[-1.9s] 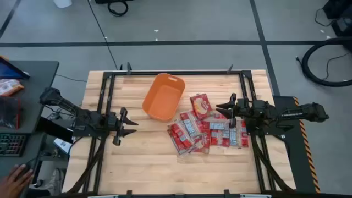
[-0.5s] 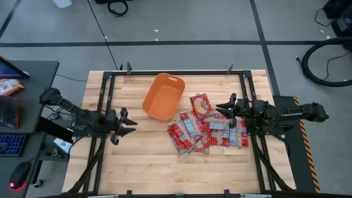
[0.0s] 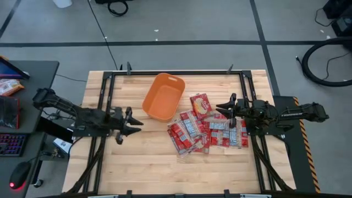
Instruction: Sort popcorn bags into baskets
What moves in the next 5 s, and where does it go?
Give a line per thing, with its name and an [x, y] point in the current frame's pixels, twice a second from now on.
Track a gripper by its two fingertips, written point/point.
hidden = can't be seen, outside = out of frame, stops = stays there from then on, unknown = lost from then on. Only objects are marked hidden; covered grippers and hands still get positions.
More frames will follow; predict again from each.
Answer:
red popcorn bag: [182, 134] [182, 134] [182, 134] [182, 134] [183, 134] [178, 121] [172, 104] [168, 99] [166, 102] [164, 105] [163, 106]
robot's left gripper: [144, 125]/[143, 130] [158, 131]/[158, 136] [171, 132]/[171, 138] [181, 130]/[179, 138] [182, 128]/[179, 134] [183, 134]/[183, 135] [180, 105]/[180, 106] [163, 97]/[165, 98] [186, 114]/[187, 121] [183, 138]/[180, 144] [176, 135]/[172, 141]

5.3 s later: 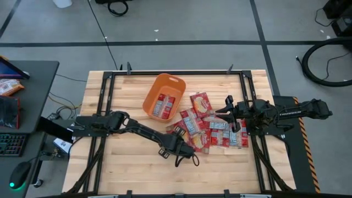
red popcorn bag: [180, 137] [180, 129] [181, 111] [167, 96] stops
red popcorn bag: [193, 122] [193, 122] [193, 122] [193, 122] [193, 122] [193, 122] [193, 122] [193, 121] [194, 115] [187, 103] [175, 98]
robot's left gripper: [175, 137]/[172, 141] [174, 139]/[174, 140] [190, 117]/[190, 117] [165, 99]/[166, 100] [181, 98]/[183, 103] [191, 117]/[191, 122] [189, 122]/[186, 128] [187, 121]/[185, 126] [191, 122]/[191, 122] [189, 108]/[189, 108] [179, 99]/[179, 99]

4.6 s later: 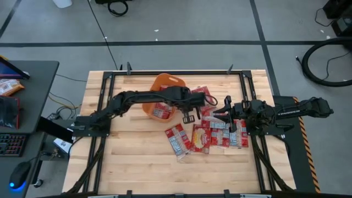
red popcorn bag: [185, 101] [173, 97] [167, 97] [164, 98] stops
red popcorn bag: [179, 141] [179, 141] [179, 141] [179, 141] [179, 141] [179, 141] [179, 141] [179, 141] [179, 141] [178, 139] [180, 127]
robot's left gripper: [189, 106]/[189, 106] [175, 98]/[175, 98] [166, 98]/[166, 98] [156, 93]/[156, 93] [167, 94]/[170, 98] [187, 115]/[188, 121] [185, 137]/[185, 143] [183, 137]/[181, 142] [180, 139]/[178, 143] [179, 140]/[179, 140] [187, 135]/[187, 135]

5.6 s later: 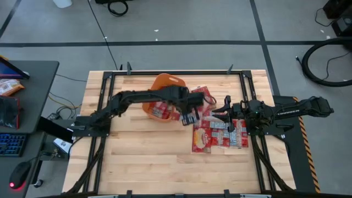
red popcorn bag: [181, 112] [171, 97] [166, 96] stops
red popcorn bag: [202, 139] [202, 139] [202, 139] [202, 139] [202, 139] [202, 139] [202, 139] [202, 139] [201, 139] [194, 130] [184, 116]
robot's left gripper: [188, 111]/[188, 111] [177, 97]/[177, 97] [163, 94]/[163, 94] [162, 90]/[164, 92] [181, 102]/[182, 105] [200, 114]/[201, 117] [199, 133]/[197, 138] [196, 135]/[192, 138] [193, 138]/[192, 139] [192, 135]/[192, 135] [185, 109]/[185, 109]

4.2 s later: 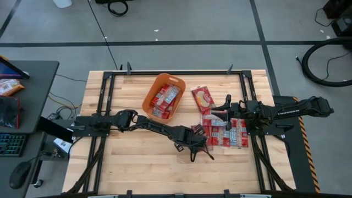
red popcorn bag: [201, 139] [190, 124] [180, 110] [171, 97] [169, 90] [164, 89] [162, 93] stops
robot's left gripper: [193, 138]/[193, 138] [192, 126]/[192, 126] [179, 102]/[179, 102] [171, 92]/[171, 92] [168, 90]/[168, 90] [163, 84]/[163, 85] [152, 92]/[152, 92] [152, 89]/[155, 90] [175, 85]/[176, 90] [171, 94]/[172, 98] [164, 92]/[165, 96]
robot's right gripper: [211, 113]/[211, 109] [211, 113]/[211, 109] [211, 113]/[211, 110] [211, 113]/[211, 110] [211, 113]/[211, 110] [211, 114]/[211, 110] [211, 114]/[211, 110] [211, 116]/[211, 112] [207, 111]/[208, 107] [210, 124]/[210, 121] [207, 129]/[207, 123]

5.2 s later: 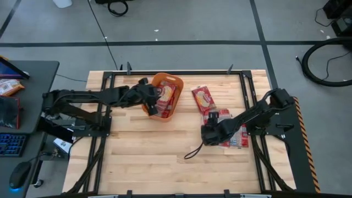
red popcorn bag: [217, 118] [208, 122] [197, 122] [175, 107] [160, 97] [159, 92] [161, 93] stops
robot's left gripper: [160, 92]/[162, 96] [156, 97]/[158, 101] [155, 102]/[155, 106] [151, 101]/[152, 105] [146, 99]/[147, 103] [145, 100]/[146, 105] stops
robot's right gripper: [208, 130]/[208, 122] [209, 124]/[210, 123] [193, 123]/[193, 122] [177, 105]/[177, 105] [160, 94]/[160, 94] [165, 84]/[166, 82] [175, 84]/[178, 78] [194, 98]/[197, 91] [197, 105]/[200, 99] [199, 104]/[202, 99] [202, 104]/[202, 104]

